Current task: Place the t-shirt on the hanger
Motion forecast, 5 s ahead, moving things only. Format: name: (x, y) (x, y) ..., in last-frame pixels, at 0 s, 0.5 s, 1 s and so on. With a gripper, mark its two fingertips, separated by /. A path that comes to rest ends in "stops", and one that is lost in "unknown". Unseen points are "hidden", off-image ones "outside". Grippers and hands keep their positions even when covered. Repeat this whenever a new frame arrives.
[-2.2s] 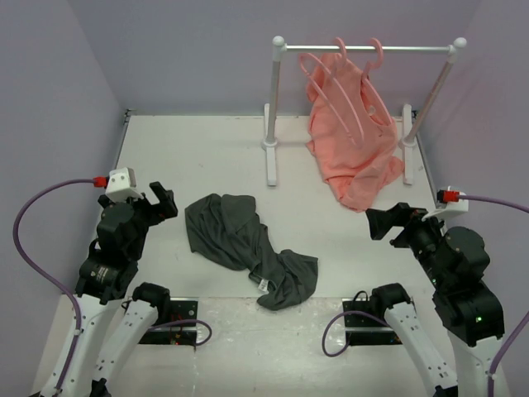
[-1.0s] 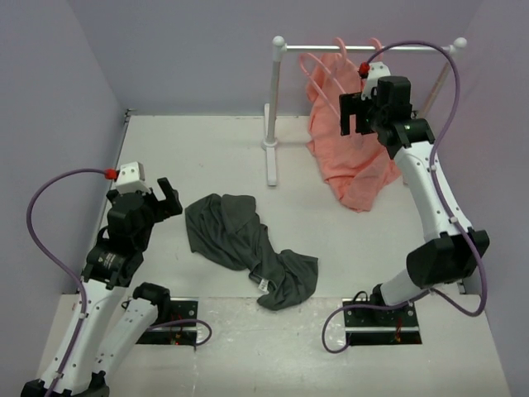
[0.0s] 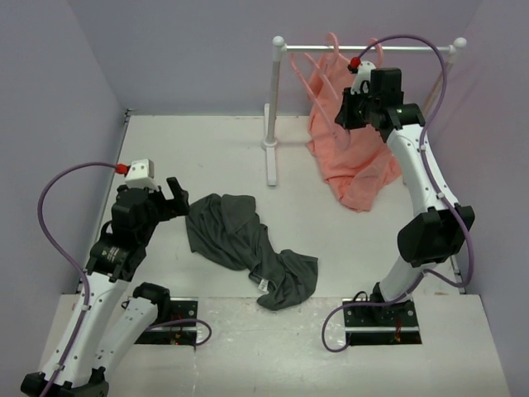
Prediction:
dark grey t-shirt: (248, 246) (248, 246) (248, 246) (248, 246) (248, 246) (248, 246) (245, 238) (241, 226) stops
pink plastic hanger: (325, 91) (337, 115) (348, 143) (346, 151) (336, 160) (327, 175) (317, 194) (311, 205) (307, 217) (302, 221) (296, 221)
robot's left gripper: (155, 197)/(186, 193) (193, 202)/(220, 204) (238, 262)/(259, 272) (242, 266)/(252, 270) (245, 258)/(255, 262) (246, 257)/(246, 257) (244, 209)/(244, 209) (244, 193)/(244, 193) (235, 189)/(235, 189) stops
robot's right gripper: (338, 120)/(338, 120) (347, 145)/(348, 145) (367, 188)/(368, 188) (357, 201)/(358, 201) (357, 208)/(357, 208) (350, 220)/(351, 219) (344, 234)/(345, 233) (340, 239)/(341, 238) (333, 248)/(333, 248) (325, 247)/(325, 247) (324, 249)/(325, 249)

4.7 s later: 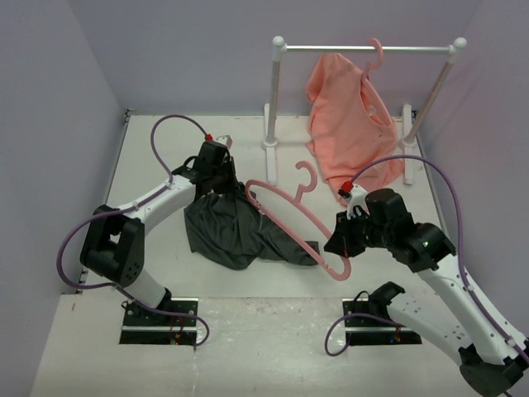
dark grey t-shirt: (240, 227) (240, 227) (237, 227) (235, 224) (235, 220) (235, 198) (232, 208) (231, 216) (232, 225) (233, 234) (229, 236)
pink plastic hanger: (299, 221) (294, 222) (279, 218) (264, 208) (254, 194) (253, 175) (246, 186) (242, 197) (240, 209) (243, 216) (245, 219)
robot's left gripper: (238, 188)/(238, 188) (238, 187)/(238, 187) (237, 190)/(237, 190) (244, 195)/(244, 195) (247, 195)/(247, 195) (191, 123)/(228, 141) (208, 131)/(240, 157) (191, 151)/(213, 193) (233, 185)/(236, 218) (243, 203)/(245, 221) (244, 219)/(244, 220)
robot's right gripper: (326, 247)/(327, 247) (322, 248)/(322, 247) (307, 244)/(308, 244) (293, 240)/(293, 239) (279, 229)/(279, 229) (288, 220)/(289, 219) (294, 219)/(294, 218) (297, 223)/(297, 222) (302, 227)/(303, 226) (303, 231)/(303, 229) (302, 231)/(306, 208)

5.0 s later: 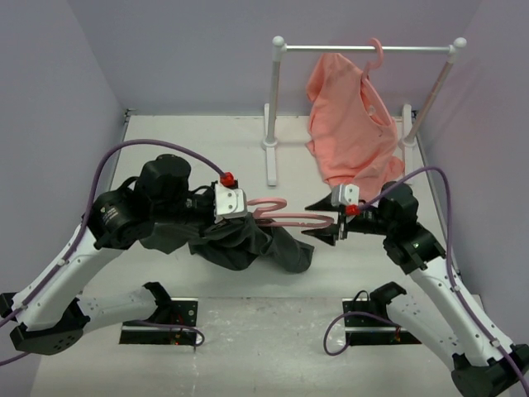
pink plastic hanger: (245, 219) (247, 210) (251, 201) (250, 198) (249, 197) (251, 199) stops
robot's left gripper: (244, 219)/(244, 220) (245, 207)/(245, 208) (255, 198)/(255, 199) (252, 196)/(252, 197) (253, 197)/(253, 198) (254, 198)/(254, 198) stops
robot's right gripper: (302, 231)/(306, 208) (308, 211)/(322, 206) (273, 218)/(294, 221) (276, 221)/(287, 223) (271, 216)/(289, 217) (267, 223)/(281, 221) (271, 229)/(277, 227) (273, 228)/(278, 226) (269, 232)/(276, 230) (276, 234)/(282, 233) (279, 234)/(286, 233)

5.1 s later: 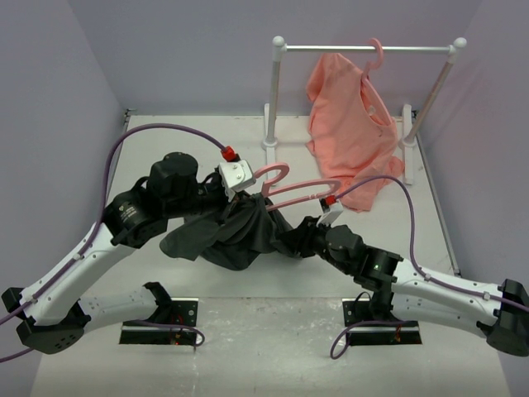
dark grey t-shirt: (231, 231) (231, 232) (231, 232) (238, 232) (243, 231) (255, 228) (268, 225) (280, 229) (297, 231) (312, 232) (312, 230)
pink plastic hanger: (253, 202) (252, 202) (251, 202) (250, 205) (251, 212) (265, 209) (280, 205) (293, 213) (307, 208) (321, 204) (326, 204)
robot's left gripper: (255, 201)/(255, 202) (255, 203)/(255, 203) (253, 204)/(253, 204) (249, 205)/(249, 205) (248, 211)/(248, 211) (255, 211)/(255, 211) (272, 192)/(272, 193) (280, 209)/(280, 210) (281, 201)/(277, 220) (190, 161)/(219, 173) (248, 179)/(256, 188)
robot's right gripper: (280, 236)/(286, 235) (277, 240)/(283, 240) (273, 236)/(273, 236) (311, 211)/(312, 211) (331, 195)/(331, 195) (322, 181)/(322, 181) (293, 191)/(301, 190) (302, 196)/(320, 181) (289, 184)/(289, 184) (344, 153)/(345, 152) (351, 167)/(352, 166)

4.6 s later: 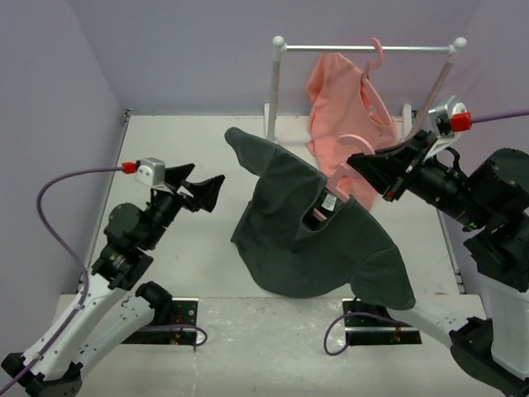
dark grey t-shirt: (315, 232) (311, 230) (308, 227) (303, 237) (301, 250) (292, 247) (276, 236) (264, 228) (263, 230) (269, 239) (271, 242)
pink plastic hanger: (325, 204) (326, 203) (328, 203) (316, 212) (303, 226) (297, 218) (288, 199) (272, 186) (268, 190) (276, 204) (280, 209)
robot's left gripper: (196, 165)/(224, 175) (251, 181)/(254, 184) (209, 160)/(209, 160) (235, 150)/(248, 172) (316, 196)/(311, 216) (318, 214)/(318, 215) (307, 187)/(307, 187) (294, 178)/(294, 178) (265, 166)/(265, 167) (283, 200)/(283, 200) (291, 202)/(291, 202)
robot's right gripper: (350, 155)/(351, 154) (351, 167)/(352, 167) (360, 162)/(361, 161) (335, 173)/(336, 172) (321, 185)/(321, 184) (314, 202)/(321, 179) (350, 231)/(376, 218) (354, 218)/(354, 218) (356, 211)/(361, 211) (358, 228)/(376, 205) (328, 242)/(336, 223)

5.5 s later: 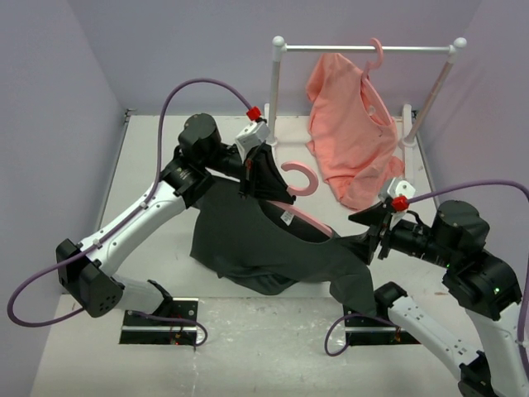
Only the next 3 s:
dark grey t-shirt: (269, 241) (268, 237) (287, 212) (314, 187) (310, 157) (306, 162) (305, 163)
pink plastic hanger: (281, 208) (285, 203) (327, 164) (342, 118) (345, 82) (331, 91) (329, 94)
robot's left gripper: (294, 199)/(294, 199) (298, 192)/(297, 193) (218, 112)/(248, 115) (158, 187)/(192, 190) (155, 200)/(189, 203) (143, 200)/(176, 196) (145, 201)/(176, 195)
robot's right gripper: (336, 237)/(348, 216) (329, 230)/(329, 229) (353, 202)/(354, 202) (352, 141)/(354, 141) (347, 97)/(348, 97) (320, 122)/(334, 123) (360, 160)/(393, 163)

